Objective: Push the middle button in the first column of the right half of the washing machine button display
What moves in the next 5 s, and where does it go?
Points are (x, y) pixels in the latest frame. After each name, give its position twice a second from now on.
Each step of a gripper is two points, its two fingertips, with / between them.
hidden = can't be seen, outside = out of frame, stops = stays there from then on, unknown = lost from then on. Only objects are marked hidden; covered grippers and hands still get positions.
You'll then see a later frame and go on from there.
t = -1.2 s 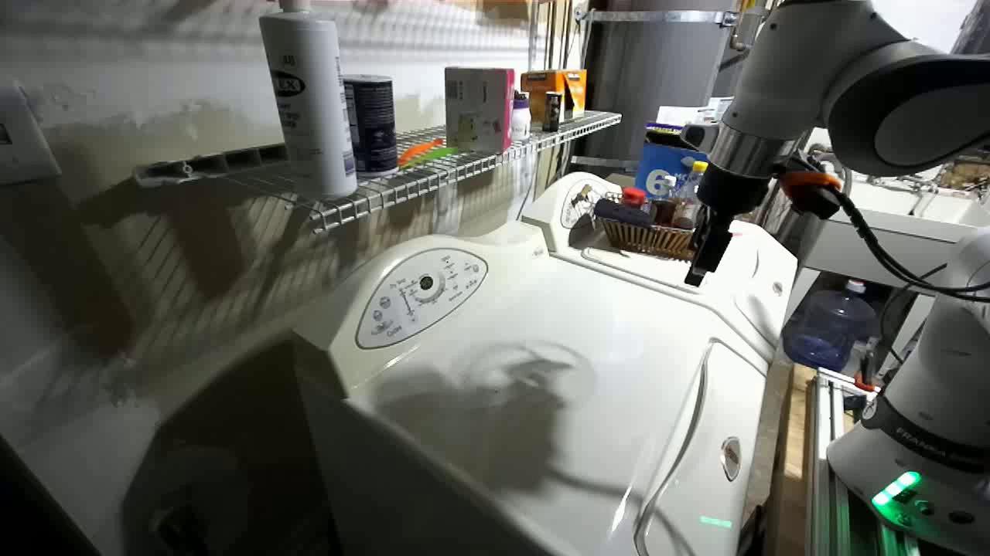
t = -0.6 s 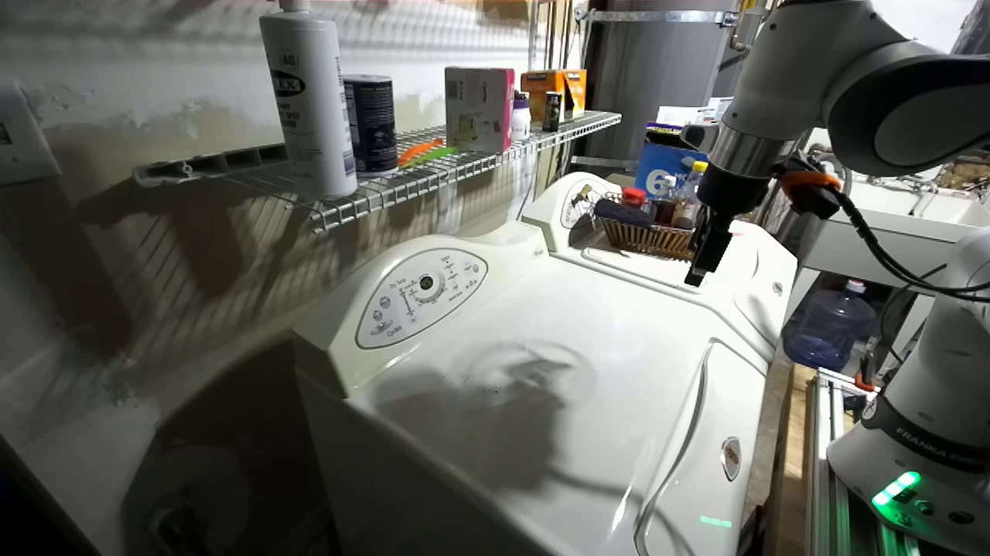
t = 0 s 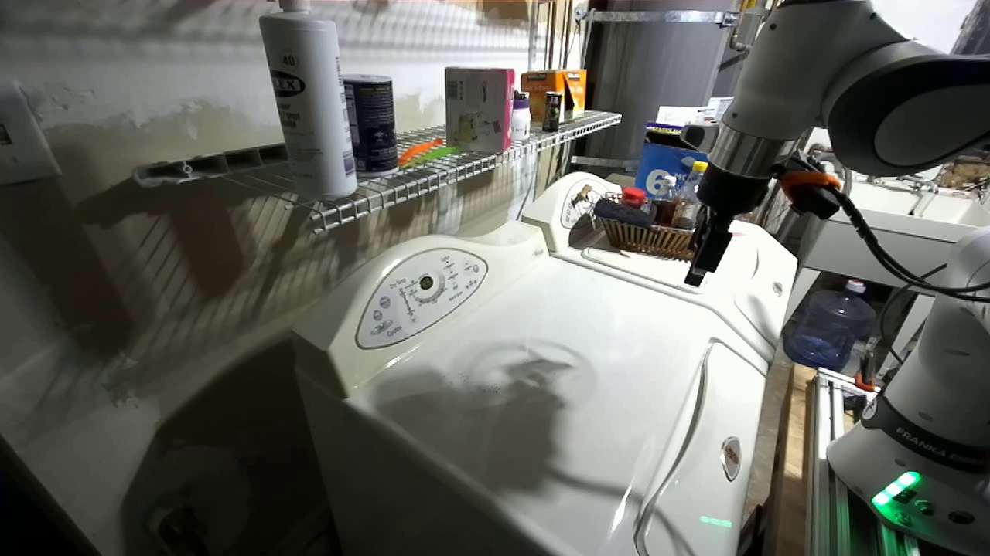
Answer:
gripper: (692, 249)/(689, 280) (692, 249)/(689, 280) (692, 249)/(689, 280) (692, 249)/(689, 280) (647, 247)/(646, 274) (579, 264)/(576, 281) (531, 260)/(525, 265) (494, 258)/(493, 258) (480, 275)/(480, 275) (470, 281)/(470, 281) (461, 277)/(461, 277)

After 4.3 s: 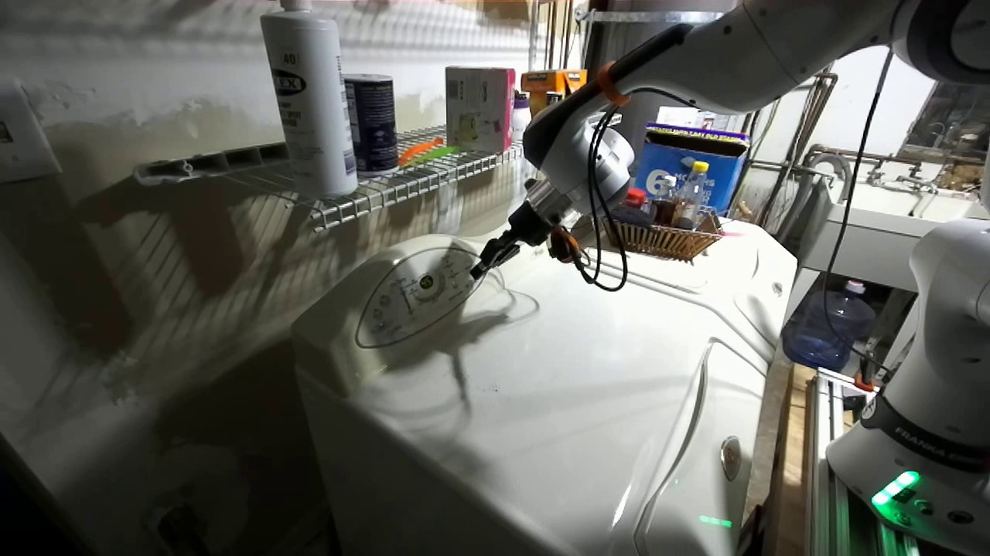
gripper: (475, 277)/(475, 277) (464, 279)/(464, 279) (459, 277)/(459, 277) (458, 279)/(457, 279) (457, 279)/(457, 279) (456, 280)/(456, 280) (456, 280)/(456, 280) (454, 280)/(454, 280) (485, 286)/(477, 287) (538, 258)/(524, 267) (529, 195)/(512, 210)

